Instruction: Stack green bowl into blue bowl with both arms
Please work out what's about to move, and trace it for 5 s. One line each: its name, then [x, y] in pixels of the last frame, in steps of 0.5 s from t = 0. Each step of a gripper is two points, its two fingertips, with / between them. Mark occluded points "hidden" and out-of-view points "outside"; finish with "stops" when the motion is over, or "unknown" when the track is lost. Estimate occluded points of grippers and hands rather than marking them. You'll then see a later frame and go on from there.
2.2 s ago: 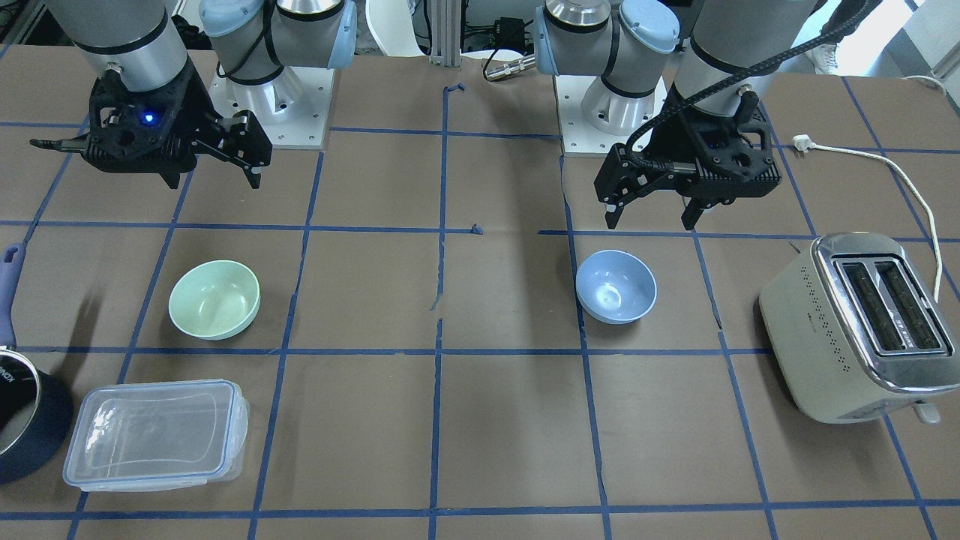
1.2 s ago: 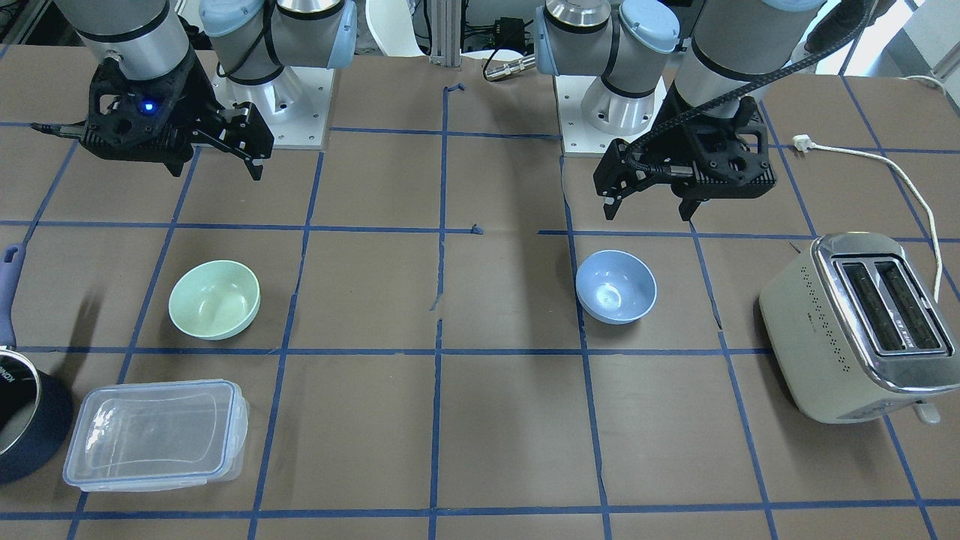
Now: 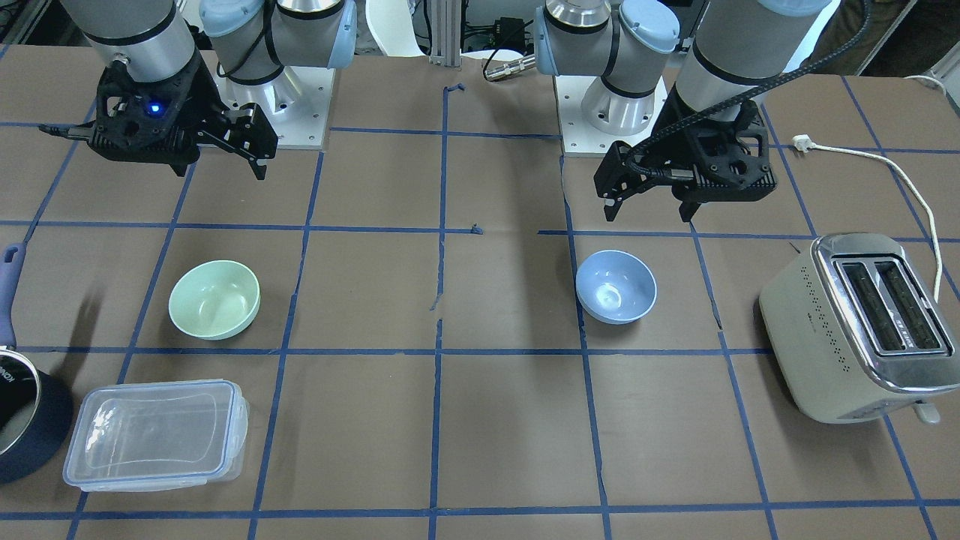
green bowl: [214, 299] [214, 299] [214, 299] [214, 299] [214, 299] [214, 299] [214, 299] [214, 299] [211, 300] [204, 302] [192, 305]
blue bowl: [617, 287] [617, 287] [617, 287] [615, 287] [612, 287] [610, 288] [551, 298] [479, 311] [441, 319] stops
robot's left gripper: [684, 212]/[614, 213] [683, 211]/[614, 212] [696, 229]/[632, 227] [700, 276]/[643, 276] [689, 289]/[641, 287] [653, 290]/[638, 288] [627, 294]/[624, 294] [528, 305]/[526, 305] [471, 308]/[468, 308] [484, 312]/[474, 313] [505, 305]/[464, 308]
robot's right gripper: [261, 176]/[188, 173] [261, 176]/[188, 173] [262, 179]/[190, 174] [263, 193]/[193, 188] [261, 237]/[193, 232] [266, 272]/[199, 279] [264, 281]/[203, 288] [264, 290]/[206, 300] [271, 289]/[214, 301] [264, 294]/[229, 301] [244, 301]/[242, 301]

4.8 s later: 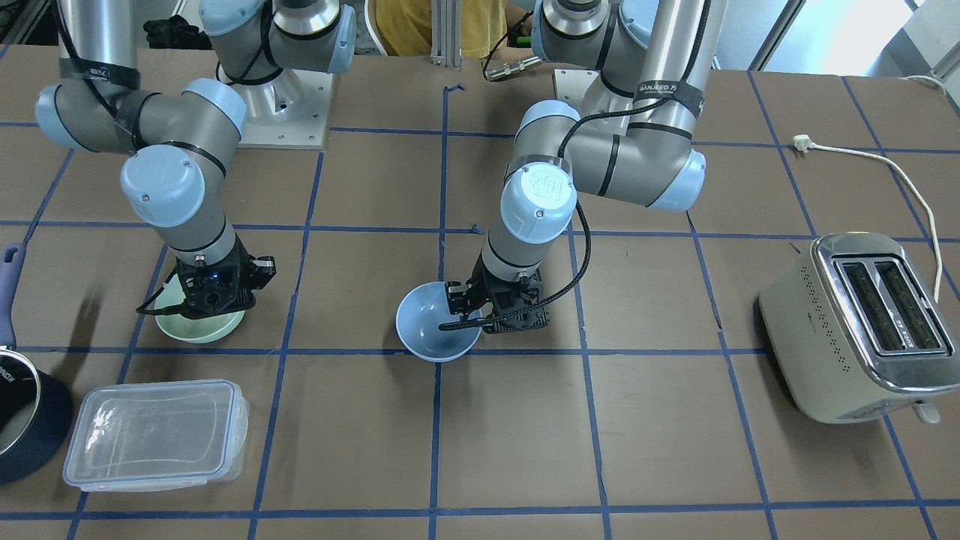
green bowl: [201, 303] [182, 308] [178, 310] [217, 303] [279, 301] [341, 299] [382, 300] [404, 303] [427, 306] [431, 310] [433, 315]
robot's left gripper: [489, 311]/[470, 313] [543, 290]/[488, 291] [642, 240]/[578, 233] [682, 209]/[610, 203] [686, 209]/[614, 206] [687, 211]/[617, 213] [688, 210]/[618, 212] [695, 211]/[624, 212] stops
robot's right gripper: [252, 298]/[241, 300] [236, 303]/[234, 304] [229, 301]/[227, 302] [286, 295]/[283, 295] [350, 297]/[347, 296] [420, 321]/[418, 320] [460, 328]/[458, 327] [472, 329]/[470, 328] [473, 335]/[471, 333] [466, 338]/[464, 336] [473, 346]/[458, 334]

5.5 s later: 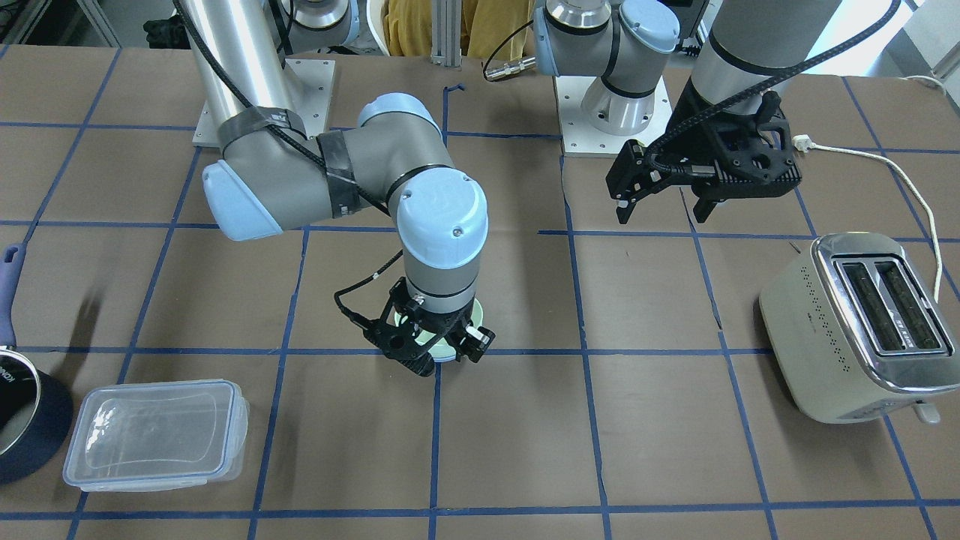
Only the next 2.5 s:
robot's right gripper: [457, 353]/[423, 331] [387, 333]/[323, 312] [359, 299]/[290, 285] [292, 290]/[217, 278] [239, 250]/[164, 239] [233, 222]/[160, 212]

